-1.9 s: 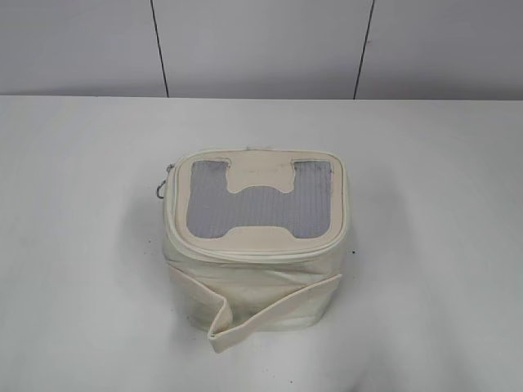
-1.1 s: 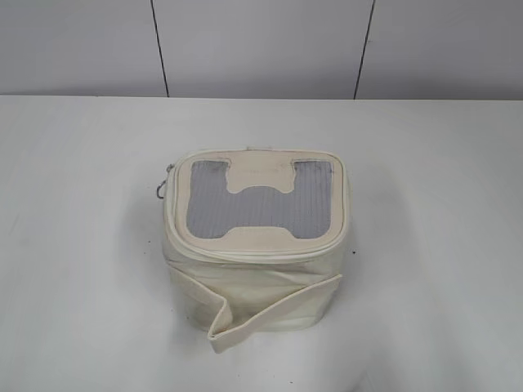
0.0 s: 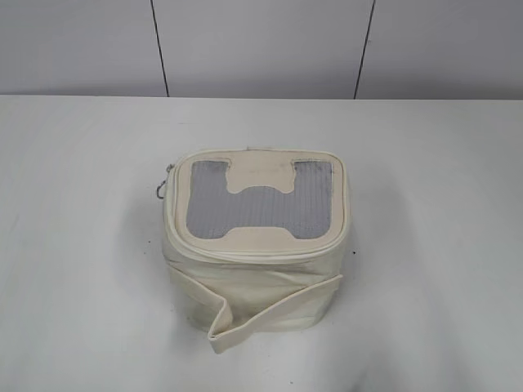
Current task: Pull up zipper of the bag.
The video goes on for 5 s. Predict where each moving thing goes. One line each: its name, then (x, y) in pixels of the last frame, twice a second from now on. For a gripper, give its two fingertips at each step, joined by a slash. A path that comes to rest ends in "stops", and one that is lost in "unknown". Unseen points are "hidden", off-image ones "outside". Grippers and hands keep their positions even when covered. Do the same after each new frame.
robot's left gripper: outside outside outside outside (1, 115)/(25, 121) (125, 160)/(144, 170) (152, 145)/(172, 147) (143, 184)/(161, 192) (140, 206)/(158, 216) (125, 175)/(145, 184) (102, 170)/(122, 174)
robot's right gripper: outside outside outside (436, 87)/(480, 61) (381, 65)/(418, 43) (366, 74)/(399, 51) (304, 95)/(330, 69) (266, 89)/(282, 71) (231, 119)/(244, 103) (218, 152)/(230, 137) (209, 150)/(221, 136)

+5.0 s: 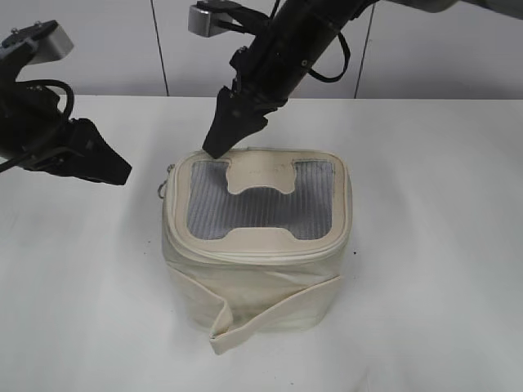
metal ring zipper pull: (163, 184) (161, 181) (163, 176) (165, 171) (166, 168) (172, 170) (175, 171) (166, 180) (154, 189) (146, 220) (160, 252)
robot's left gripper: (104, 171)/(124, 175) (127, 180)/(145, 184) (125, 172)/(144, 181) (143, 153)/(162, 172) (133, 142)/(155, 170) (154, 154)/(175, 183) (171, 179)/(172, 179) (158, 191)/(158, 191) (141, 205)/(141, 205) (128, 235)/(128, 235) (149, 266)/(149, 266)
robot's right gripper: (209, 152)/(221, 138) (210, 162)/(217, 155) (215, 157)/(217, 156) (221, 155)/(223, 154) (221, 155)/(223, 154) (222, 155)/(223, 154) (224, 154)/(225, 153) (225, 154)/(226, 153) (223, 155)/(225, 154) stops

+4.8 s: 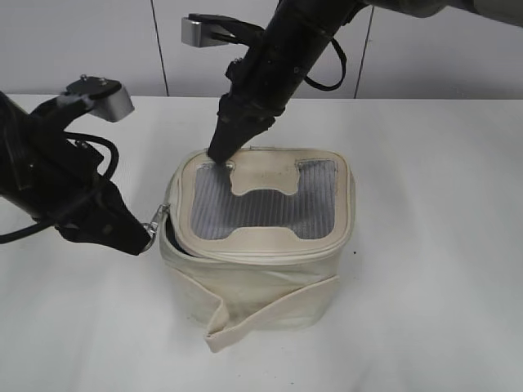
metal ring zipper pull: (153, 229) (168, 278) (188, 275) hidden hidden hidden hidden (270, 285) stops
robot's left gripper: (139, 247)/(139, 247) (156, 294)/(156, 294) (177, 296)/(177, 296) (241, 272)/(241, 272) (302, 268)/(302, 268) (298, 283)/(300, 284) (229, 199)/(263, 217) (151, 94)/(186, 101) (179, 85)/(211, 92) (235, 86)/(260, 96) (285, 106)/(302, 115)
robot's right gripper: (220, 155)/(222, 154) (221, 156)/(222, 155) (220, 156)/(221, 155) (220, 155)/(221, 155) (220, 155)/(222, 154) (220, 155)/(222, 154) (222, 155)/(224, 154) (227, 146)/(246, 137) (293, 112)/(315, 107) (351, 98)/(376, 95) (418, 135)/(447, 131)

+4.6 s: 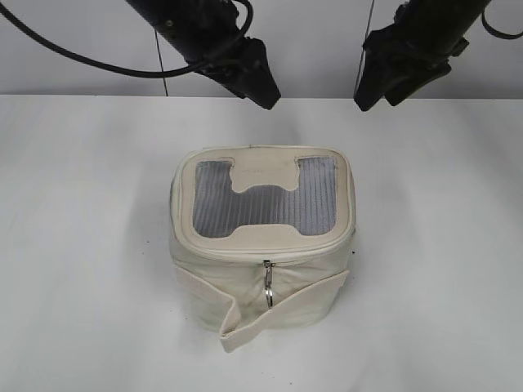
robot's left gripper: (250, 90)/(273, 101) (289, 114)/(306, 123) (312, 145)/(329, 155) (318, 159)/(328, 165) (317, 159)/(320, 161) stops
robot's right gripper: (359, 105)/(385, 102) (431, 141)/(462, 138) (426, 179)/(458, 180) (414, 177)/(445, 180) (394, 175)/(422, 178) (362, 206)/(381, 202) (352, 202)/(369, 192) (351, 211)/(365, 198) (340, 208)/(352, 197) (345, 203)/(346, 203) (368, 209)/(368, 209)

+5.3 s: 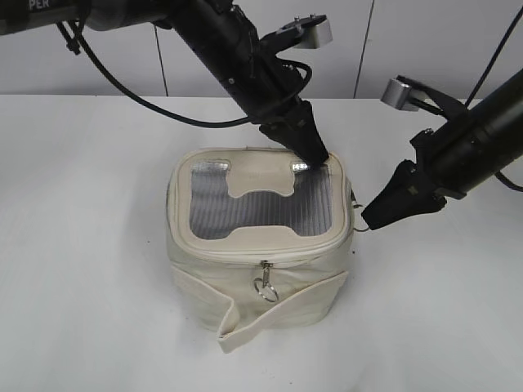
metal ring zipper pull: (360, 215) (361, 229) (328, 287) hidden hidden (281, 288) (277, 288) stops
robot's left gripper: (316, 158)/(319, 160) (316, 159)/(319, 160) (316, 159)/(319, 161) (316, 159)/(318, 161) (316, 159)/(318, 161) (312, 143)/(318, 148) (252, 83)/(273, 99) (118, 11)/(153, 23) outside outside outside
robot's right gripper: (369, 221)/(369, 221) (377, 244)/(378, 244) (342, 313)/(342, 313) (227, 320)/(227, 319) (239, 317)/(259, 290) (306, 242)/(353, 212) (401, 182)/(451, 177) (463, 152)/(515, 155) (494, 164)/outside outside outside

